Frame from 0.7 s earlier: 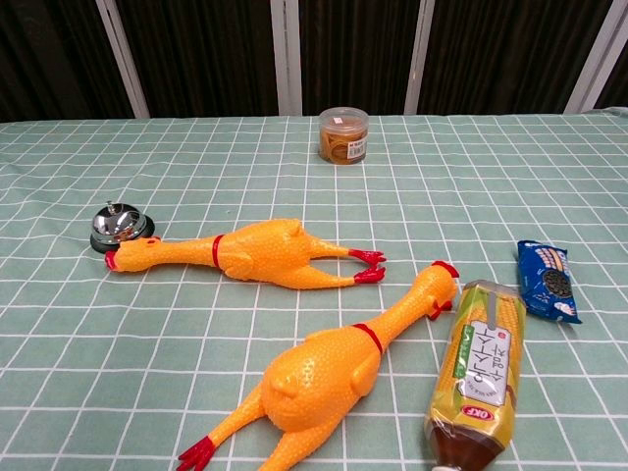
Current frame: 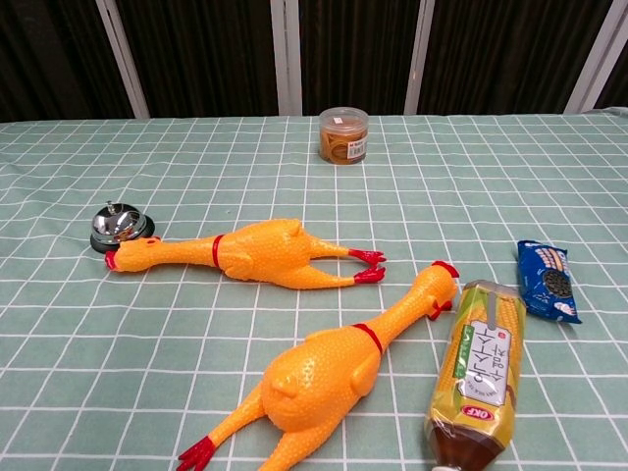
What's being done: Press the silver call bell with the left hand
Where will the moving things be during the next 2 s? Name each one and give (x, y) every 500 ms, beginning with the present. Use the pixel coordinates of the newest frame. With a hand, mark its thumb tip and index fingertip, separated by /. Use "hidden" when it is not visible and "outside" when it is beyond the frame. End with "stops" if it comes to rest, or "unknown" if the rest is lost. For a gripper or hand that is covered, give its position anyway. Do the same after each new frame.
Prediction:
left robot hand: outside (72, 231)/(122, 173) (72, 256)/(123, 197) (77, 260)/(125, 204) (77, 191)/(122, 122)

